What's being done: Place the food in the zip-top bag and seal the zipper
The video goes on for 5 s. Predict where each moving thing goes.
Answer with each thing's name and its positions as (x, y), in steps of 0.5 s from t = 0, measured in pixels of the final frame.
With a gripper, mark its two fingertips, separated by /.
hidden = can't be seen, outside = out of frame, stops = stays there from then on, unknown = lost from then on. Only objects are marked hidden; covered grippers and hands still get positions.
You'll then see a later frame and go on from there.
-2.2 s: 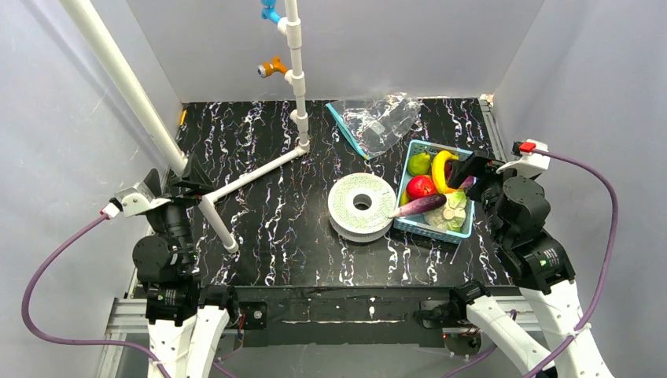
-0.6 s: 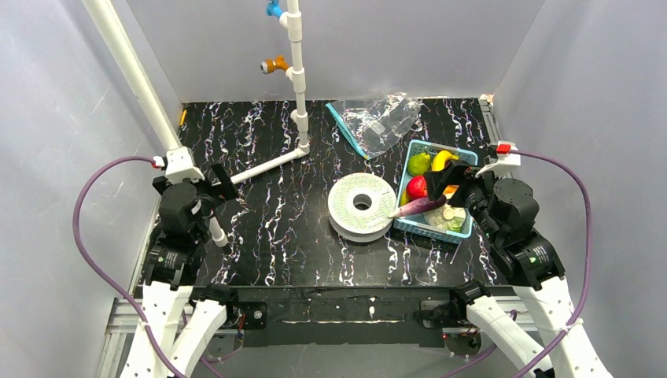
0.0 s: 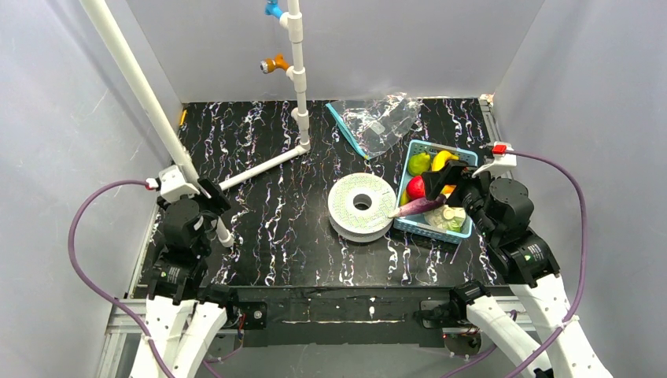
robot's left gripper: (195, 192)/(216, 184) (189, 199)/(222, 188) (150, 176)/(195, 174) (237, 156)/(263, 201) (312, 139)/(326, 160) (309, 162)/(334, 186) (286, 150)/(317, 172) (283, 148)/(315, 168) (282, 148)/(314, 167) (283, 149)/(315, 168) (286, 152)/(318, 170)
robot's right gripper: (425, 172)/(455, 175) (424, 170)/(454, 173) (421, 171)/(451, 173) (420, 172)/(450, 173) (415, 174)/(445, 176) (371, 170)/(400, 167) (348, 127)/(373, 118) (344, 136)/(359, 129) (341, 137)/(358, 129) (350, 145)/(352, 144) (355, 143)/(355, 143)

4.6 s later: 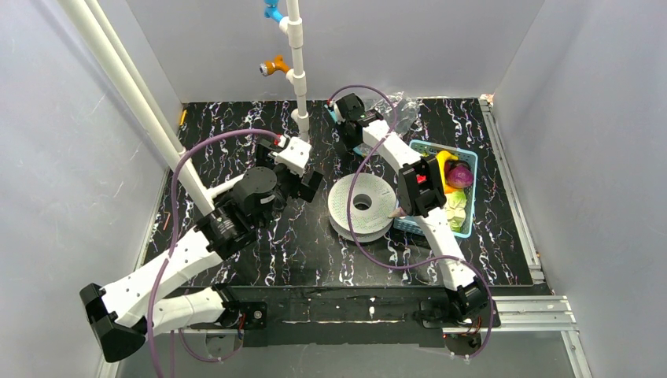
clear zip-top bag with blue zipper: (375, 124) (374, 125) (373, 125) (373, 125) (375, 124) (377, 123) (377, 123) (378, 123) (382, 123) (387, 122) (381, 90)
robot's right gripper: (351, 145)/(351, 145) (355, 138)/(355, 138) (345, 117)/(359, 112) (338, 131)/(354, 120) (346, 133)/(359, 122) (344, 138)/(358, 125) (344, 137)/(359, 124) (348, 135)/(360, 125) (356, 132)/(367, 122) (366, 129)/(366, 129) (389, 88)/(389, 88)

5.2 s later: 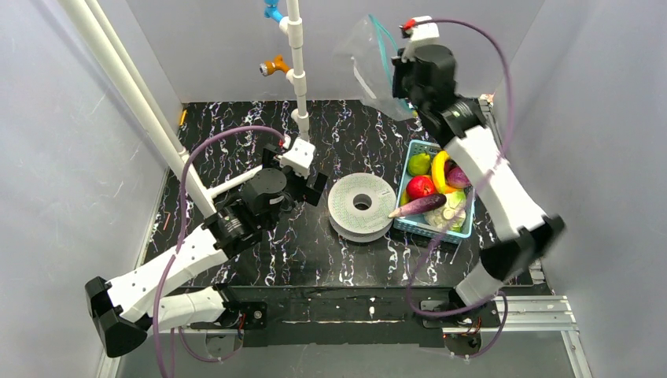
clear zip-top bag with blue zipper: (377, 69) (351, 183) (340, 170) (324, 176) (324, 176) (305, 173) (278, 176) (298, 192) (308, 199) (307, 193) (303, 192)
robot's left gripper: (290, 156)/(321, 174) (295, 159)/(327, 178) (295, 162)/(326, 174) (281, 157)/(316, 164) (293, 164)/(307, 167) (279, 156)/(280, 156) (291, 152)/(291, 152) (318, 172)/(318, 172) (319, 176)/(323, 178) (309, 168)/(309, 168) (312, 171)/(312, 171)
robot's right gripper: (396, 74)/(396, 74) (334, 179)/(334, 179) (325, 170)/(325, 170) (313, 181)/(313, 181) (317, 176)/(317, 176) (293, 174)/(293, 174) (294, 179)/(294, 179) (334, 197)/(334, 197) (332, 193)/(332, 193) (344, 191)/(344, 191) (334, 192)/(353, 193)

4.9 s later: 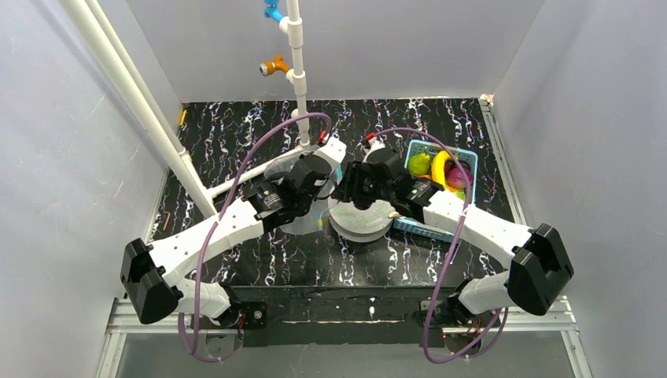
purple eggplant: (419, 206) (419, 206) (419, 206) (417, 206) (416, 204) (366, 184) (347, 164) (337, 169) hidden hidden hidden
robot's left gripper: (311, 171)/(311, 171) (313, 173)/(313, 173) (315, 174)/(315, 174) stops
robot's right gripper: (332, 193)/(345, 195) (380, 178)/(406, 187) (418, 189)/(438, 211) (415, 192)/(429, 212) (417, 193)/(426, 205) (366, 171)/(378, 174) (339, 157)/(354, 155) (339, 151)/(356, 151) (331, 170)/(364, 169) (355, 159)/(387, 161) (410, 163)/(438, 177)

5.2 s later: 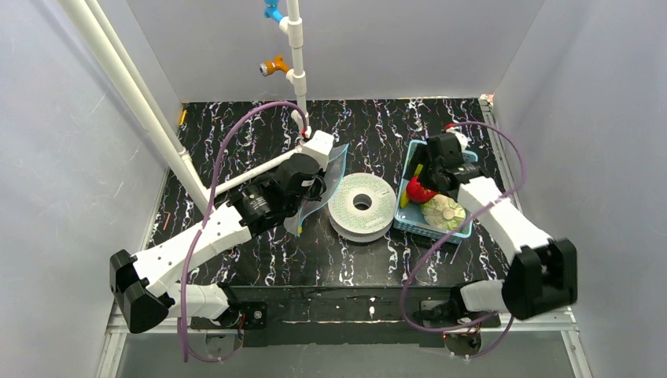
red tomato: (421, 189) (420, 188) (406, 176) (374, 167) (341, 171) (335, 187) (305, 212) (293, 216) stops
robot's right gripper: (409, 175)/(437, 187) (408, 185)/(432, 193) (415, 174)/(438, 181) (360, 166)/(372, 166) (332, 171)/(345, 169) (336, 183)/(356, 184) (333, 180)/(358, 180) (356, 166)/(384, 164) (412, 160)/(442, 171) (419, 177)/(449, 186) (427, 181)/(454, 185)

